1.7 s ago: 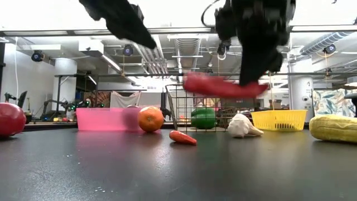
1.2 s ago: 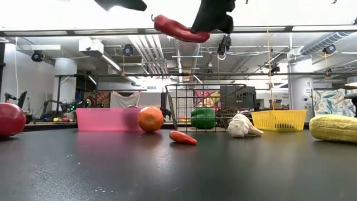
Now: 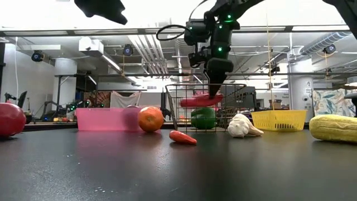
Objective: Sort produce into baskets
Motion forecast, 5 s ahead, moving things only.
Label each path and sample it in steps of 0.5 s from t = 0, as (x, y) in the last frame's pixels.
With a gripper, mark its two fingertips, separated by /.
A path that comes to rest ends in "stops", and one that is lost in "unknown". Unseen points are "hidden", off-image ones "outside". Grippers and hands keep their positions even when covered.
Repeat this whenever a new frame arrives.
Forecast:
long red pepper: (201, 101) (206, 121) (208, 124) stops
green lime: hidden hidden hidden hidden hidden hidden hidden hidden hidden (81, 30) (123, 46)
left gripper: (124, 25)/(127, 21) (119, 30)/(123, 27) (98, 35)/(102, 31) (48, 28)/(68, 25) (20, 63)/(33, 59) (0, 109)/(0, 103) (0, 123)/(0, 117) (0, 133)/(0, 127) (0, 109)/(0, 103) (77, 29)/(88, 22) (123, 49)/(128, 44)
right gripper: (211, 99)/(211, 95) (210, 95)/(211, 91) (209, 71)/(212, 67) (210, 43)/(210, 37) (211, 32)/(210, 25) (210, 26)/(210, 18) (210, 26)/(210, 18) (211, 28)/(210, 20) (214, 35)/(213, 28) (218, 35)/(218, 27) (225, 28)/(225, 21)

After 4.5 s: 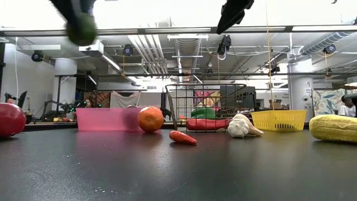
green lime: (81, 30) (123, 46) (124, 78) (108, 104) (109, 113) (109, 121) stops
left gripper: (77, 29)/(88, 22) (123, 49)/(128, 44) (125, 80)/(125, 75) (112, 107)/(106, 103) (112, 116)/(106, 113) (112, 124)/(105, 121) (113, 124)/(103, 121) (117, 109)/(111, 106) (121, 84)/(125, 81) (124, 61)/(133, 56) (125, 40)/(132, 31)
right gripper: (218, 35)/(218, 27) (225, 28)/(225, 21) (229, 37)/(229, 31) (229, 37)/(229, 31) (228, 37)/(229, 31) (228, 37)/(229, 31) (228, 37)/(229, 31) (230, 39)/(230, 32) (233, 41)/(233, 34) (242, 50)/(241, 38) (259, 69)/(255, 45)

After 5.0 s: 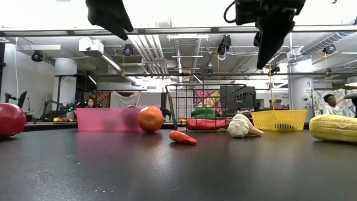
cream conch shell: (244, 125) (244, 125) (244, 125) (244, 125) (244, 125) (244, 123) (238, 99) (221, 81) (199, 77) (190, 83) (190, 96)
left gripper: (125, 40)/(132, 31) (127, 42)/(134, 34) (128, 44)/(136, 36) (130, 46)/(137, 39) (131, 45)/(138, 38) (131, 45)/(139, 38) (131, 45)/(139, 37) (120, 45)/(127, 38) (102, 46)/(109, 40) (94, 46)/(102, 41) (95, 45)/(103, 41)
right gripper: (259, 69)/(255, 45) (260, 91)/(255, 72) (260, 114)/(255, 99) (261, 136)/(254, 126) (254, 136)/(251, 129) (252, 134)/(249, 129) (245, 109)/(243, 103) (226, 89)/(226, 84) (203, 82)/(205, 79) (193, 88)/(196, 85) (192, 102)/(196, 98)

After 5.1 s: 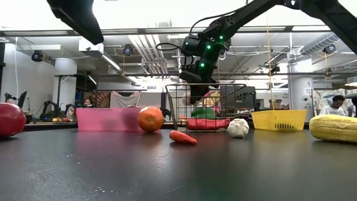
cream conch shell: (190, 99) (186, 122) stops
small orange-red chili: (182, 137) (182, 137) (182, 137) (182, 137) (182, 137) (182, 137) (182, 137) (182, 137) (186, 137) (203, 98) (214, 74)
left gripper: (95, 45)/(103, 41) (95, 45)/(105, 41) (104, 42)/(111, 35) (121, 30)/(125, 16) (138, 20)/(142, 14) (156, 60)/(163, 56) (172, 119)/(182, 109) (172, 145)/(183, 135) (175, 144)/(180, 138) (191, 106)/(195, 101) (205, 69)/(208, 66)
right gripper: (192, 104)/(196, 100) (190, 102)/(197, 102) (194, 65)/(200, 67) (220, 35)/(217, 30) (246, 26)/(246, 17) (252, 22)/(252, 10) (252, 22)/(252, 9) (252, 24)/(253, 11) (254, 34)/(255, 23) (244, 28)/(247, 17) (238, 20)/(243, 12)

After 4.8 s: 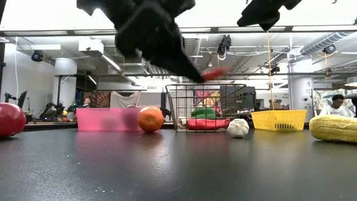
small orange-red chili: (214, 74) hidden hidden hidden hidden hidden hidden (262, 73) (277, 94) hidden hidden
left gripper: (201, 83)/(204, 79) (211, 48)/(213, 46) (220, 14)/(221, 13) (224, 3)/(225, 1) (224, 7)/(228, 2) (221, 17)/(226, 8) (205, 44)/(212, 37) (193, 66)/(200, 59) stops
right gripper: (238, 25)/(243, 14) (237, 14)/(243, 8) (235, 4)/(244, 2) (234, 0)/(243, 0) (234, 0)/(240, 0) (236, 6)/(240, 6) (246, 39)/(249, 38) (257, 69)/(260, 67) (271, 90)/(275, 89) (274, 100)/(278, 98) (277, 109)/(282, 107)

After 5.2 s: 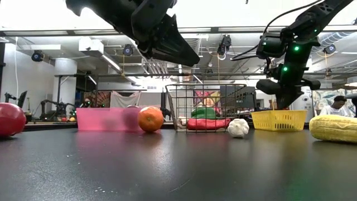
left gripper: (193, 66)/(200, 59) (167, 59)/(173, 54) (141, 52)/(145, 48) (115, 46)/(118, 43) (19, 87)/(20, 79) (0, 97)/(0, 89) (0, 96)/(0, 88) (0, 102)/(0, 94) (0, 120)/(0, 112) (0, 133)/(0, 125) (0, 137)/(0, 128)
right gripper: (278, 112)/(283, 111) (264, 96)/(269, 96) (250, 80)/(256, 81) (235, 64)/(243, 66) (234, 63)/(242, 66) (226, 35)/(231, 42) (234, 39)/(238, 45) (240, 46)/(244, 50) stops

